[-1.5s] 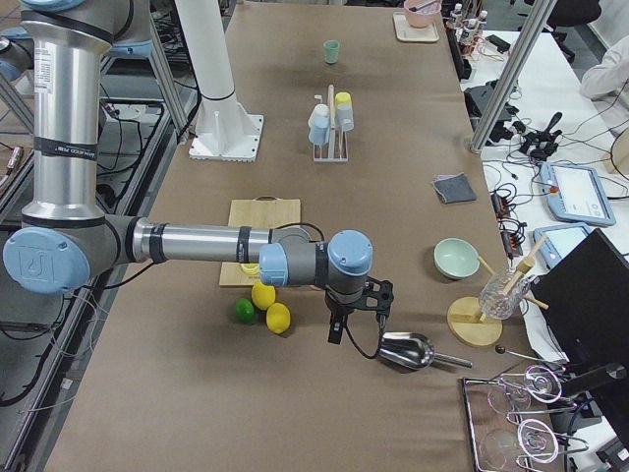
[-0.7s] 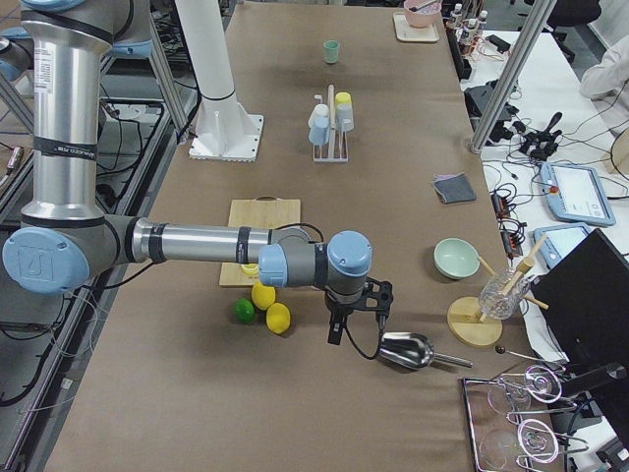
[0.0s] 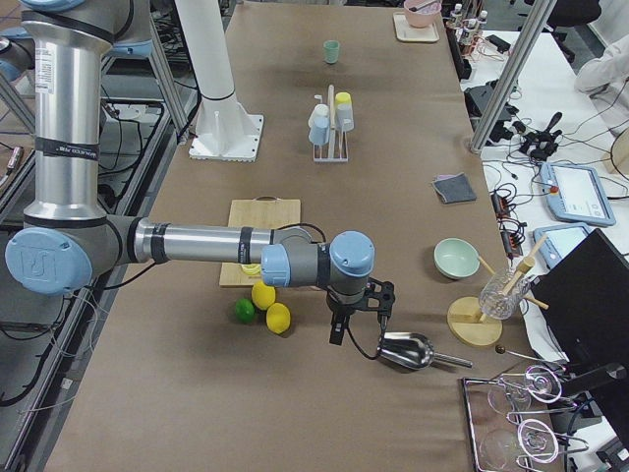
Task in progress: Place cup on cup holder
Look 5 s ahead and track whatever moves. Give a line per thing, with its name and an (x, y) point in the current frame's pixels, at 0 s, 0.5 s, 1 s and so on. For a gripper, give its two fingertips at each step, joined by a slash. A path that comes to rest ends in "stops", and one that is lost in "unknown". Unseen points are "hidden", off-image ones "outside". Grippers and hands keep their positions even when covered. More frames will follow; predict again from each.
robot's left gripper: outside outside outside outside outside/(358, 7) (363, 5)/(364, 14) (359, 21)/(359, 31) (351, 33)/(350, 43) (348, 41)/(347, 50) (344, 49)/(343, 57) (339, 53)/(338, 61)
robot's right gripper: (343, 305)/(337, 338) (343, 306)/(337, 339) (349, 308)/(343, 341) (365, 304)/(360, 335) (374, 288)/(370, 318) (373, 271)/(371, 298) (367, 258)/(365, 283) (355, 262)/(357, 287) (350, 263)/(352, 288) (345, 264)/(346, 289) (339, 264)/(340, 288)

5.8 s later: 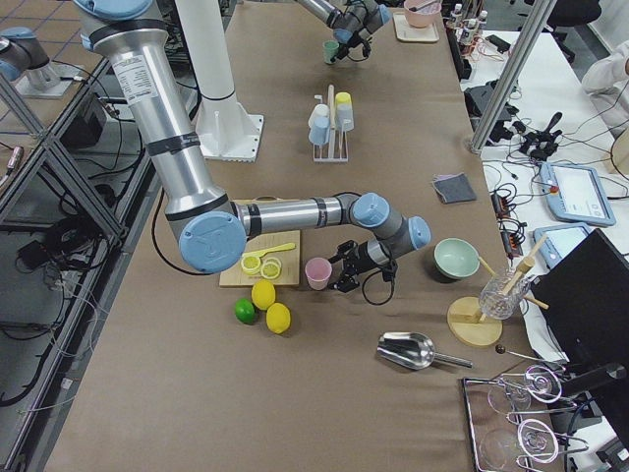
pink cup: (318, 273) (318, 274) (318, 274) (318, 273) (318, 271) (319, 269) (330, 257) (342, 246) (353, 235) (353, 231) (357, 213)
green cup: (331, 52) (330, 51) (330, 50) (329, 47) (329, 44) (330, 41) (338, 28) (347, 15) (356, 3) (377, 8) (380, 19)
robot's left gripper: (330, 55)/(330, 64) (327, 55)/(326, 63) (325, 55)/(324, 63) (322, 57)/(322, 63) (322, 55)/(322, 60) (324, 50)/(324, 55) (334, 39)/(332, 43) (347, 24)/(343, 29) (365, 16)/(359, 21) (382, 16)/(376, 21) (396, 22)/(388, 27)
robot's right gripper: (329, 264)/(329, 287) (324, 267)/(324, 290) (320, 270)/(320, 292) (319, 271)/(318, 291) (317, 271)/(316, 289) (320, 266)/(320, 285) (337, 257)/(340, 277) (351, 241)/(354, 262) (357, 225)/(360, 246) (358, 217)/(362, 237) (368, 185)/(371, 204)

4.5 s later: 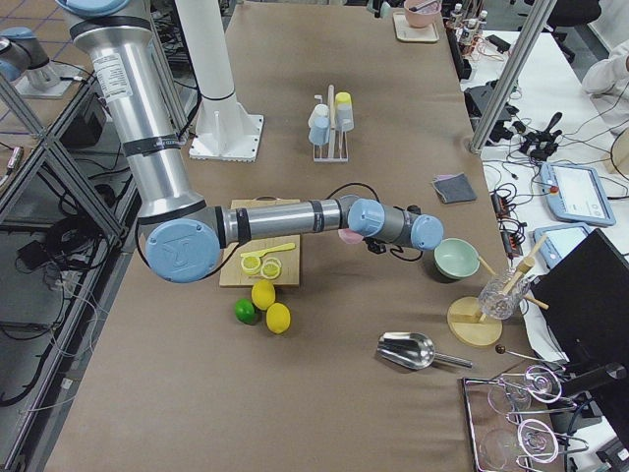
pink cup: (353, 231) (358, 212) (362, 193) (364, 181) (365, 174) (366, 163) (361, 144) (356, 129) (353, 121) (354, 115) (358, 111)
green cup: (378, 8) (380, 19) (381, 31) (378, 37) (374, 37) (371, 35) stops
robot's left gripper: (383, 16)/(377, 21) (397, 23)/(389, 28) (393, 41)/(385, 46) (384, 45)/(377, 50) (381, 43)/(374, 49) (378, 41)/(371, 47) stops
robot's right gripper: (358, 216)/(362, 236) (369, 183)/(371, 202) (369, 172)/(376, 187) (365, 168)/(377, 178) (360, 168)/(378, 174) (357, 157)/(377, 158) (353, 138)/(372, 136) (346, 126)/(364, 123) (345, 118)/(361, 115) (345, 112)/(361, 109) (349, 110)/(365, 105)

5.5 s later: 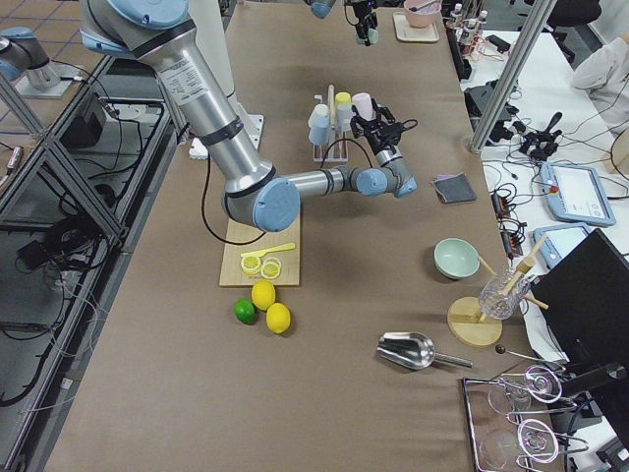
pink cup: (363, 107) (357, 104) (351, 103) (347, 109) (347, 120) (346, 130) stops
green cup: (368, 36) (367, 36) (366, 36) (366, 36) (366, 37) (366, 38) (371, 35) (374, 33) (362, 41) (350, 49) (338, 58)
robot's left gripper: (374, 43)/(368, 49) (373, 42)/(367, 48) (372, 42)/(366, 48) (372, 42)/(366, 48) (372, 44)/(366, 51) (372, 45)/(366, 51) (383, 44)/(375, 49) (386, 39)/(377, 42) (385, 29)/(375, 30) (371, 46)/(359, 47) (338, 60)/(326, 65)
robot's right gripper: (353, 106)/(370, 100) (348, 103)/(364, 97) (341, 101)/(357, 96) (338, 102)/(354, 97) (336, 104)/(356, 97) (341, 106)/(363, 100) (346, 118)/(367, 114) (346, 124)/(366, 126) (345, 122)/(361, 129) (353, 129)/(360, 144) (371, 143)/(369, 167)

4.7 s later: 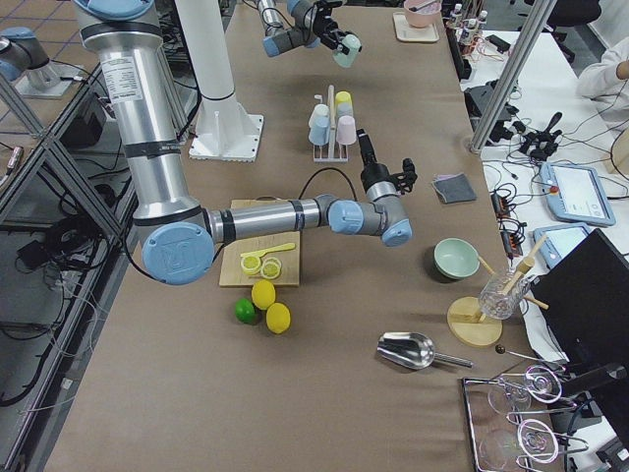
green cup: (346, 51) (333, 61) (321, 72) (314, 79) (314, 82) (314, 83) (315, 84) (316, 88) (317, 94) (317, 99) (317, 101)
robot's left gripper: (360, 53)/(348, 55) (333, 63)/(321, 68) (327, 73)/(315, 79) (327, 78)/(315, 84) (326, 81)/(315, 87) (327, 81)/(315, 88) (328, 83)/(316, 89) (329, 85)/(318, 92) (329, 87)/(318, 94) (330, 89)/(317, 97) (333, 78)/(317, 87)
robot's right gripper: (360, 131)/(364, 151) (373, 155)/(368, 181) (360, 198)/(357, 226) (357, 227)/(354, 255) (368, 261)/(369, 288) (367, 274)/(361, 301) (356, 289)/(347, 318) (355, 298)/(345, 329) (352, 288)/(341, 318) (353, 282)/(342, 312) (352, 280)/(341, 311)

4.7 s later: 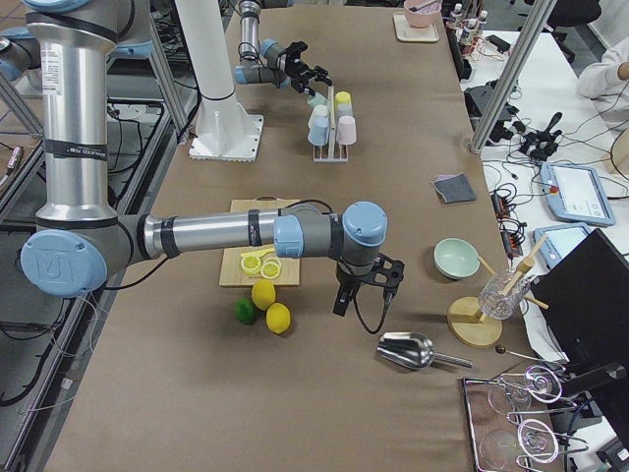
robot's left gripper: (331, 87)/(316, 96) (335, 71)/(319, 79) (374, 48)/(358, 61) (428, 24)/(417, 41) (419, 39)/(412, 55) (394, 39)/(387, 54) (374, 30)/(370, 42) (353, 20)/(353, 28) (347, 4)/(351, 11) outside/(355, 1) outside/(351, 1)
robot's right gripper: (353, 280)/(341, 311) (352, 280)/(341, 311) (351, 281)/(341, 311) (345, 283)/(337, 314) (337, 286)/(330, 317) stops

